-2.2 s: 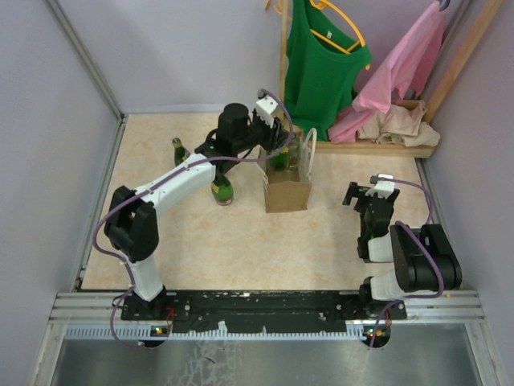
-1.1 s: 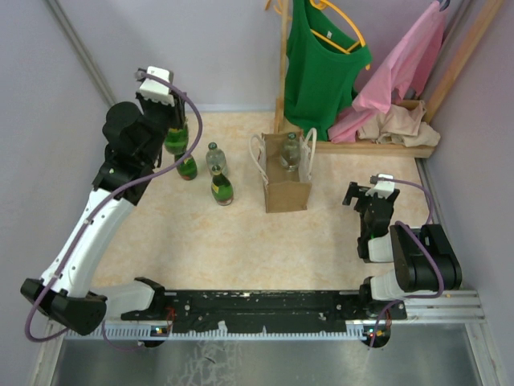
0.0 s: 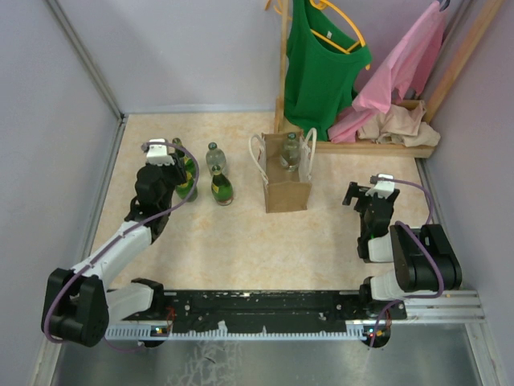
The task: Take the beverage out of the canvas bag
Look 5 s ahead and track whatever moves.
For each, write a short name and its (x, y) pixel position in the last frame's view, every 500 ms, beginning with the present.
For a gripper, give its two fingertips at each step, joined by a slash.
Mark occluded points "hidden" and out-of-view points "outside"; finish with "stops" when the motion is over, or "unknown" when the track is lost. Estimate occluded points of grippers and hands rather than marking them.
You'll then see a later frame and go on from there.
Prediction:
robot's left gripper: (173, 159)/(181, 158) (177, 162)/(185, 162) (172, 154)/(189, 153) (198, 99)/(217, 103) (285, 113)/(293, 120) (292, 122)/(301, 131) (291, 126)/(302, 137) (291, 131)/(302, 142) (295, 133)/(299, 137) (295, 133)/(300, 137) (299, 122)/(304, 126)

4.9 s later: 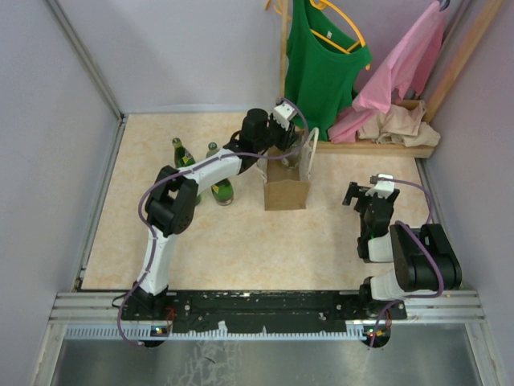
clear glass bottle: (290, 151) (297, 136) (274, 124) (237, 153) (214, 183) (207, 200) (204, 207) stops
robot's left gripper: (296, 131)/(300, 135) (303, 112)/(308, 116) (296, 98)/(301, 104) (242, 116)/(249, 122) (205, 164)/(213, 168) (199, 186)/(206, 188) (197, 186)/(205, 187) (197, 188)/(205, 189) (191, 184)/(209, 185) (157, 153)/(177, 151) (108, 170)/(126, 161)

